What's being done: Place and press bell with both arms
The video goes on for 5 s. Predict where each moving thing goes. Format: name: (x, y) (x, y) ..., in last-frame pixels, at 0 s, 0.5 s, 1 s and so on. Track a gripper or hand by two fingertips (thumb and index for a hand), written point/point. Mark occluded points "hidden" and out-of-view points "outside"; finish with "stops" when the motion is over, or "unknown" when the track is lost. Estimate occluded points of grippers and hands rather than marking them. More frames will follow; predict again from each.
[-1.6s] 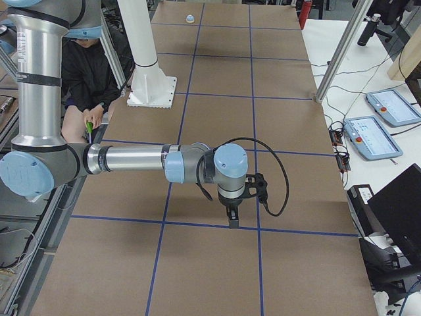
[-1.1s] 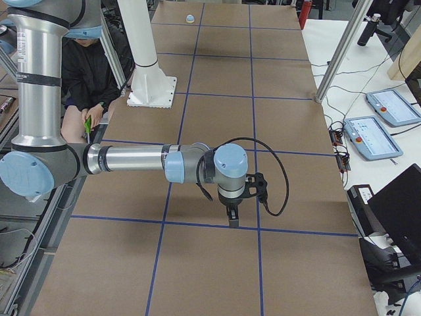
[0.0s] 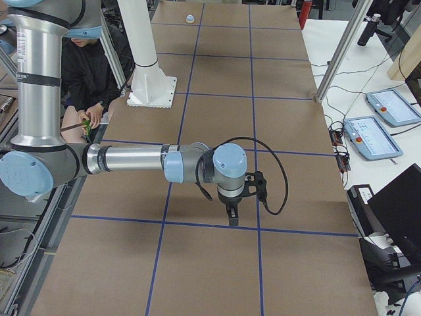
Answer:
hand on the left: (88, 119)/(86, 127) (88, 119)/(85, 126) (87, 119)/(84, 125) (87, 119)/(84, 125) (89, 120)/(88, 127) (91, 121)/(91, 128) stops
robot's left gripper: outside outside outside outside/(213, 6) (196, 8)/(207, 13) (193, 10)/(204, 11) (190, 14)/(201, 15) (185, 15)/(196, 16) (183, 17)/(193, 18) stops

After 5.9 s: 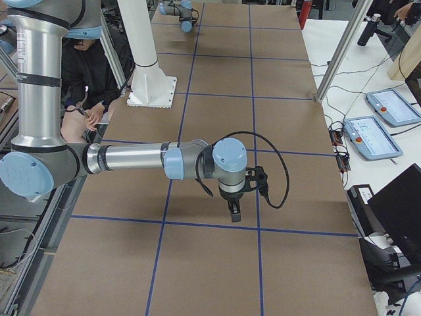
small blue and white bell: hidden hidden hidden hidden (249, 11) (254, 17) (262, 26) (258, 36) (254, 47) (252, 63) (249, 79)
robot's left gripper: (182, 17)/(189, 18) (182, 12)/(189, 13) (182, 0)/(190, 3) (202, 2)/(209, 7) (235, 7)/(241, 13) (252, 14)/(257, 21) (261, 27)/(263, 33) (260, 42)/(258, 47) (251, 57)/(249, 62) (246, 76)/(243, 82) (249, 88)/(246, 94)

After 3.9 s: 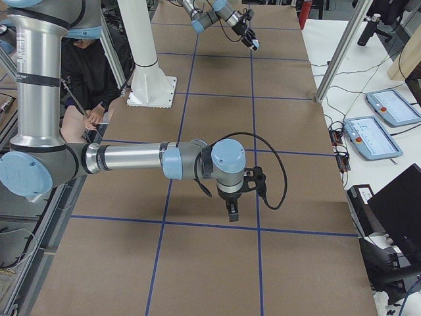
small blue and white bell: (255, 44) (252, 60) (250, 76) (247, 91) (245, 92) stops
robot's left gripper: (253, 54)/(250, 59) (246, 73)/(243, 78) (248, 87)/(245, 93) (250, 91)/(247, 97) (249, 93)/(247, 98) (249, 91)/(245, 99) (258, 87)/(254, 94) (273, 73)/(270, 80) (276, 53)/(273, 60) (270, 35)/(266, 42) (262, 21)/(257, 27)
robot's right gripper: (228, 193)/(232, 217) (227, 193)/(231, 217) (227, 193)/(231, 217) (228, 193)/(231, 217) (227, 193)/(231, 217) (227, 193)/(231, 217) (229, 191)/(233, 214) (246, 165)/(249, 187) (261, 117)/(263, 134) (255, 86)/(253, 99) (254, 76)/(252, 84)

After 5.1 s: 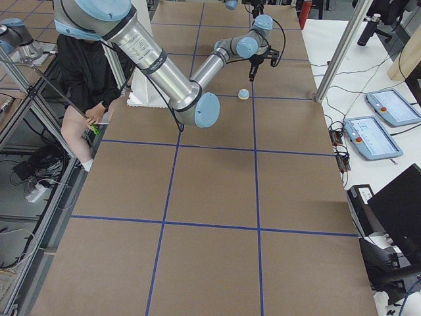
hand on the left: (91, 122)/(93, 129) (91, 121)/(92, 128) (91, 120)/(91, 127) (90, 117)/(91, 123) (90, 116)/(91, 122) (89, 115)/(90, 121) (88, 113)/(88, 119) (86, 110)/(87, 117) (86, 111)/(87, 117) (88, 114)/(89, 120) (90, 117)/(90, 123)
hand on the right: (86, 116)/(87, 122) (86, 116)/(88, 123) (86, 116)/(88, 123) (85, 113)/(86, 120) (85, 111)/(85, 119) (85, 110)/(84, 117) (85, 108)/(82, 114) (86, 106)/(81, 112) (86, 106)/(81, 112) (87, 108)/(84, 116) (87, 111)/(87, 120)
robot's left gripper: (260, 20)/(256, 26) (259, 15)/(255, 21) (258, 14)/(254, 20) (257, 14)/(254, 20) (257, 14)/(253, 20) (256, 14)/(253, 20) (256, 14)/(252, 20) (256, 14)/(252, 20) (256, 14)/(252, 19) (254, 11)/(250, 16) outside/(249, 5)
robot's right gripper: (253, 77)/(251, 82) (248, 79)/(248, 79) (247, 85)/(247, 85) (245, 88)/(245, 88) (246, 89)/(246, 89) (244, 90)/(244, 90) (244, 91)/(244, 91) (245, 87)/(245, 87) (247, 79)/(247, 79) (249, 88)/(248, 98) (248, 106)/(251, 119)

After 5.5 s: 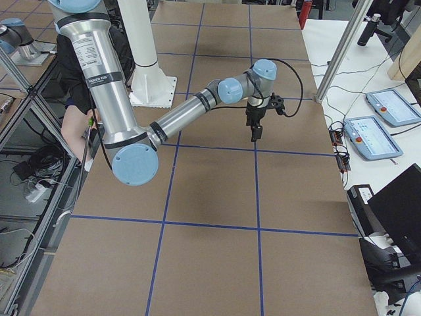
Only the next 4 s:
hand on the right: outside (91, 117)/(94, 128) (91, 117)/(94, 128) (91, 118)/(94, 128) (90, 117)/(92, 127) (89, 117)/(90, 126) (89, 116)/(90, 125) (89, 115)/(89, 123) (89, 114)/(89, 121)
robot's right gripper: (248, 133)/(253, 148) (236, 168)/(242, 188) (227, 184)/(232, 206) (221, 196)/(224, 219) (218, 201)/(220, 225) (218, 205)/(220, 230) (220, 211)/(222, 236) (224, 208)/(227, 233) (225, 206)/(227, 232)

